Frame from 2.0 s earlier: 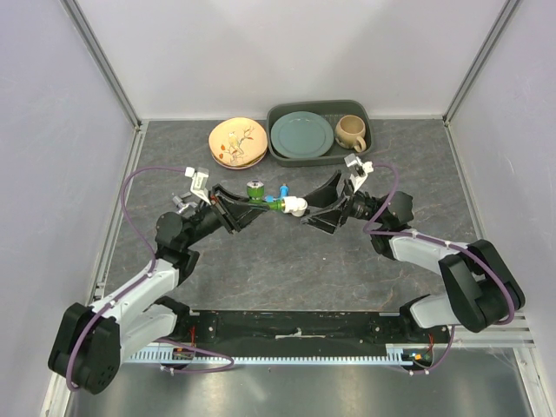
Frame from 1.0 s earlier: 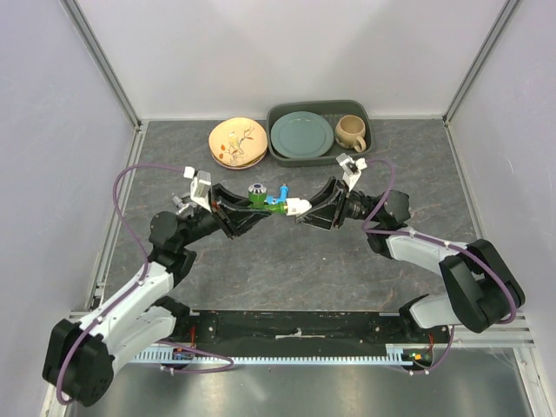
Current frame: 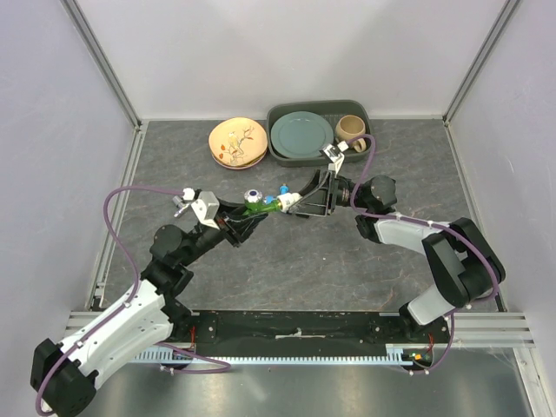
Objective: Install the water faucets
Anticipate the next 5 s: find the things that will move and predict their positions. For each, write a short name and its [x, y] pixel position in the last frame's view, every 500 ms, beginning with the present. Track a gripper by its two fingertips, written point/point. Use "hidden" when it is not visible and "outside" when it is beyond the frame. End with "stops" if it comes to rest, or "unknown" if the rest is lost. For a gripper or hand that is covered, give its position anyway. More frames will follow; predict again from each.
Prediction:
robot's left gripper: [261, 204]/[265, 210] [257, 201]/[262, 206] [264, 204]/[268, 210] [257, 201]/[261, 206] [263, 203]/[267, 208] [265, 203]/[269, 208] [261, 198]/[272, 214] [260, 192]/[273, 210] [262, 187]/[276, 203] [269, 191]/[279, 206] [274, 192]/[282, 207]
robot's right gripper: [289, 208]/[285, 204] [288, 207]/[284, 204] [288, 207]/[284, 204] [289, 209]/[283, 203] [289, 208]/[284, 203] [288, 206]/[285, 203] [288, 206]/[285, 203] [288, 206]/[285, 203] [288, 206]/[285, 201] [289, 202]/[287, 193] [287, 202]/[287, 194]

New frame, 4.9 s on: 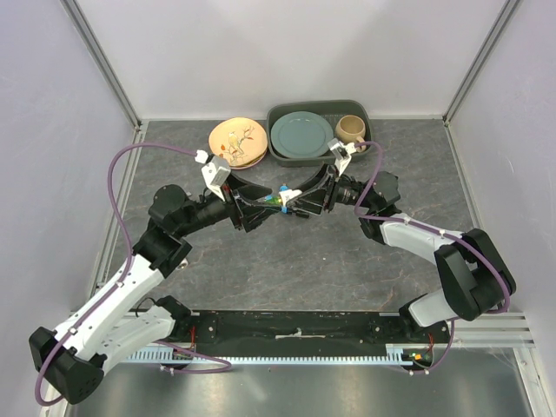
green faucet: [261, 202] [263, 205] [265, 208] [268, 211] [267, 208] [267, 207] [267, 206] [266, 200] [264, 192] stops
white elbow pipe fitting: [292, 197] [290, 196] [290, 195] [293, 194] [296, 191] stops
robot's left gripper: [272, 191]/[281, 206] [284, 203]/[289, 215] [293, 215]/[298, 226] [284, 218]/[291, 231] [258, 217]/[269, 226] [268, 225]/[278, 223] [274, 214]/[281, 213] [274, 211]/[279, 212] [267, 201]/[276, 207] [262, 199]/[272, 207] [259, 198]/[270, 205]
robot's right gripper: [287, 202]/[287, 194] [286, 201]/[287, 194] [286, 195]/[288, 189] [293, 191]/[294, 186] stops

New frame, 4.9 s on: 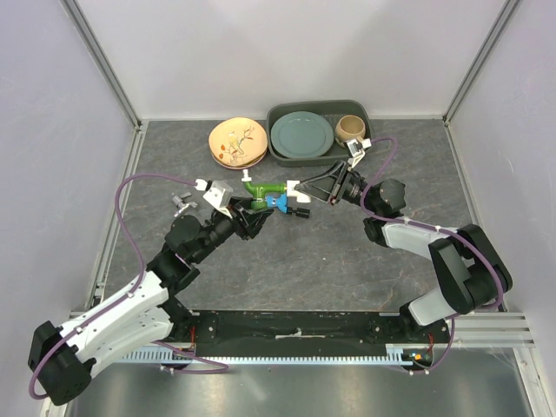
white elbow pipe fitting: [298, 190] [296, 189] [295, 189] [294, 189] [292, 191] [291, 193] [293, 196] [294, 202] [294, 205] [293, 208] [291, 208]
robot's left gripper: [260, 198]/[271, 206] [257, 196]/[268, 203] [256, 196]/[267, 202] [253, 195]/[264, 200] [252, 194]/[264, 200] [242, 191]/[262, 200] [239, 195]/[259, 202] [231, 186]/[251, 189] [239, 170]/[257, 174] [252, 164]/[266, 174] [260, 173]/[274, 184]
robot's right gripper: [296, 187]/[295, 185] [295, 189]/[294, 186] [292, 190]/[293, 183] [287, 195]/[291, 187] [287, 192]/[290, 187] [286, 195]/[287, 188] [290, 198]/[288, 192] [290, 202]/[288, 196] [290, 206]/[288, 199] [290, 210]/[287, 201] [289, 212]/[286, 201]

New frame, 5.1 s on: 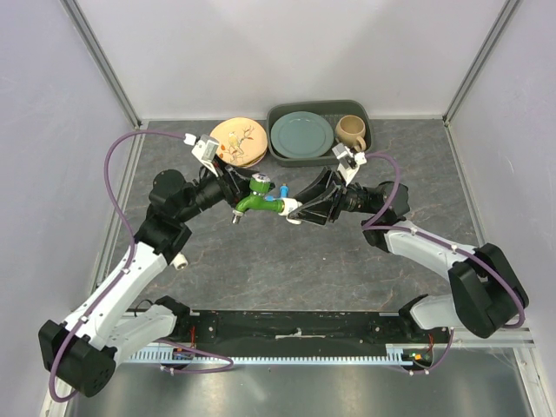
green faucet: [258, 198] [255, 196] [254, 189] [254, 189] [253, 190] [252, 193] [251, 198] [258, 203] [253, 212] [249, 222] [249, 223]
white elbow pipe fitting: [291, 208] [290, 207] [290, 201] [290, 201] [289, 202] [288, 205] [286, 209] [285, 216] stops
robot's left gripper: [260, 173]/[274, 183] [244, 173]/[262, 178] [218, 181]/[239, 180] [198, 180]/[218, 172] [226, 173]/[241, 172] [244, 175]/[253, 179] [254, 183]/[258, 186] [265, 192]/[271, 202] [260, 200]/[266, 212] [256, 215]/[266, 244] [255, 211]/[267, 238]
robot's right gripper: [289, 212]/[286, 201] [288, 211]/[286, 200] [288, 204]/[287, 194] [288, 204]/[287, 194] [287, 205]/[286, 195] [285, 208]/[284, 199] [282, 211]/[281, 202] [282, 221]/[280, 212] [281, 224]/[279, 216] [280, 218]/[278, 210] [279, 216]/[278, 209]

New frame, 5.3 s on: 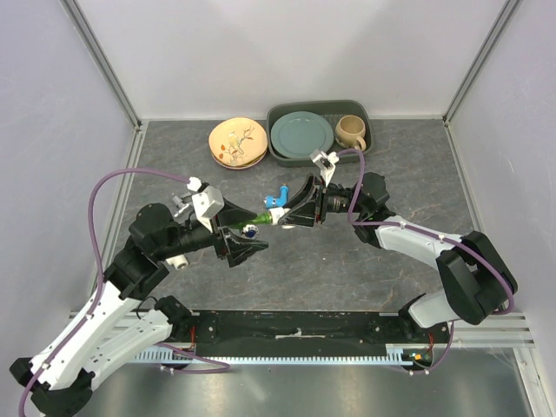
green faucet: [249, 224] [252, 236] [257, 212] [258, 205] [258, 202] [258, 201] [256, 199] [253, 195] [250, 194] [249, 202] [246, 201]
white elbow pipe fitting: [281, 217] [281, 220] [285, 201] [288, 195] [288, 194] [288, 193] [288, 193] [287, 193] [281, 211] [261, 236] [257, 235]
robot's left gripper: [259, 217]/[269, 243] [268, 236]/[273, 250] [244, 211]/[261, 224] [230, 216]/[250, 214] [245, 220]/[261, 213] [252, 214]/[262, 207] [258, 211]/[264, 209] [253, 206]/[261, 208] [245, 198]/[254, 201] [241, 198]/[251, 201] [238, 193]/[248, 194]
robot's right gripper: [279, 218]/[278, 210] [279, 219]/[278, 211] [282, 196]/[287, 190] [286, 192]/[292, 186] [287, 191]/[292, 184] [287, 191]/[292, 184] [288, 189]/[291, 183] [287, 190]/[289, 183] [283, 197]/[286, 189] [277, 203]/[282, 190] [261, 205]/[273, 194]

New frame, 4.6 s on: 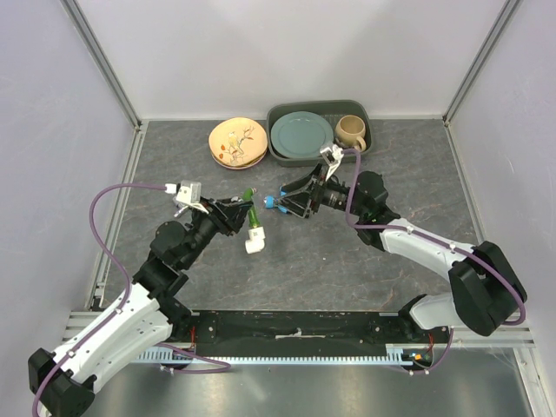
green faucet: [248, 204] [246, 200] [245, 198] [241, 198] [235, 199] [237, 198] [240, 197] [243, 197] [244, 197] stops
white elbow pipe fitting: [255, 241] [258, 233] [259, 228] [260, 224] [262, 219] [267, 213] [270, 212] [273, 211] [275, 211] stops
robot's left gripper: [240, 197]/[250, 200] [238, 193]/[248, 193] [238, 190]/[248, 189] [232, 193]/[241, 192] [223, 204]/[229, 206] [228, 205]/[234, 208] [231, 208]/[243, 211] [241, 207]/[247, 208] [244, 198]/[251, 200] [242, 200]/[254, 202] [249, 211]/[252, 211]
robot's right gripper: [275, 201]/[282, 188] [257, 211]/[270, 200] [249, 233]/[266, 222] [249, 233]/[259, 226] [252, 226]/[259, 220] [256, 225]/[262, 219] [259, 223]/[265, 215] [261, 225]/[268, 217] [263, 219]/[269, 210] [262, 222]/[269, 213] [267, 221]/[275, 212]

